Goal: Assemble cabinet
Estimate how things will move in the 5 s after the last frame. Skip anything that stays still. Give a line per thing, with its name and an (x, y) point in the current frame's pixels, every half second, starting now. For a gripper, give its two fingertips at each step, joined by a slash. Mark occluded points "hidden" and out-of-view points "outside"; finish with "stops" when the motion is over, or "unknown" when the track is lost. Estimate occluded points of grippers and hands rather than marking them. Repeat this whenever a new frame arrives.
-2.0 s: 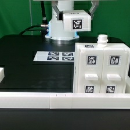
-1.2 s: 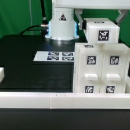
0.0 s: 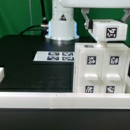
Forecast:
white cabinet top block: (108, 30) (106, 30) (108, 30) (108, 31) (108, 34) (108, 35) (108, 36) (106, 36) (107, 35) (109, 35) (110, 35)
white cabinet body with doors: (101, 70) (101, 70) (101, 70) (102, 70) (103, 70) (104, 71) (104, 71) (104, 71) (105, 71) (106, 70) (107, 70)
gripper: (92, 28)/(117, 29) (90, 29)/(116, 29) (91, 29)/(116, 29) (92, 28)/(117, 29) (90, 34)/(115, 34) (93, 34)/(118, 35) (93, 34)/(118, 35) (94, 33)/(119, 36) (99, 32)/(118, 37) (105, 32)/(116, 38) (110, 32)/(114, 38)

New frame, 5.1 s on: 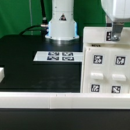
gripper: (110, 32)/(114, 39) (116, 19)/(125, 23) (113, 23)/outside (108, 23)/outside (103, 24)/outside (105, 26)/outside (110, 29)/(122, 24) (117, 32)/(114, 27) (118, 41)/(116, 34) (116, 39)/(116, 35) (109, 38)/(121, 36)

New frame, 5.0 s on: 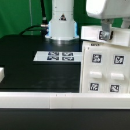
white cabinet top block: (110, 36) (112, 36) (111, 36) (109, 37) (111, 38) (112, 38) stops
white cabinet body with doors: (107, 69) (107, 69) (108, 69) (109, 70) (110, 71) stops
gripper: (109, 38)/(121, 36) (100, 37)/(123, 38) (99, 35)/(125, 39) (97, 37)/(120, 39) (101, 38)/(117, 40) (103, 36)/(123, 36) (106, 25)/(127, 21) (99, 28)/outside (98, 29)/outside (104, 32)/(125, 29) (111, 36)/(109, 28)

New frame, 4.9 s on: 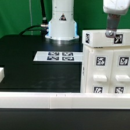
white cabinet top block: (112, 38) (112, 38) (112, 38) (112, 38) (111, 38) (111, 39) (110, 39) (110, 38) (115, 34) (107, 36) (103, 36)
white cabinet body with doors: (109, 71) (109, 71) (109, 71) (109, 71) (108, 71) (108, 72) (106, 72) (105, 70) (105, 66) (102, 67) (101, 68)
gripper: (111, 35)/(111, 28) (123, 27)/(105, 19) (117, 33)/(102, 25) (108, 42)/(96, 32) (103, 40)/(97, 33) (95, 39)/(106, 34) (96, 36)/(119, 38) (103, 34)/(126, 40) (123, 35)/outside (129, 35)/outside (128, 34)/outside

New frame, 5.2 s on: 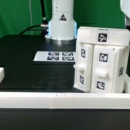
gripper: (129, 32)/outside (127, 30)/outside (118, 26)/outside (116, 28)/outside (121, 34)/outside (127, 28)/(121, 23) (124, 25)/(117, 20) (115, 29)/(110, 24) (108, 41)/(106, 35) (107, 40)/(106, 36) (100, 39)/(112, 37)

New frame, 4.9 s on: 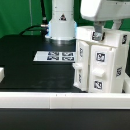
white cabinet top block: (103, 37) (105, 37) (108, 37) (111, 37) (114, 38) (119, 37) (124, 37) (121, 38) (119, 38) stops
white cabinet body with doors: (100, 68) (101, 68) (105, 68) (109, 68) (113, 68) (115, 68) (118, 68) (116, 69) stops
gripper: (102, 39)/(111, 37) (95, 37)/(116, 38) (95, 36)/(119, 39) (97, 38)/(120, 41) (105, 39)/(124, 41) (112, 39)/(123, 41) (121, 38)/(122, 41) (123, 35)/(126, 39) (128, 27)/outside (122, 26)/outside (117, 25)/outside

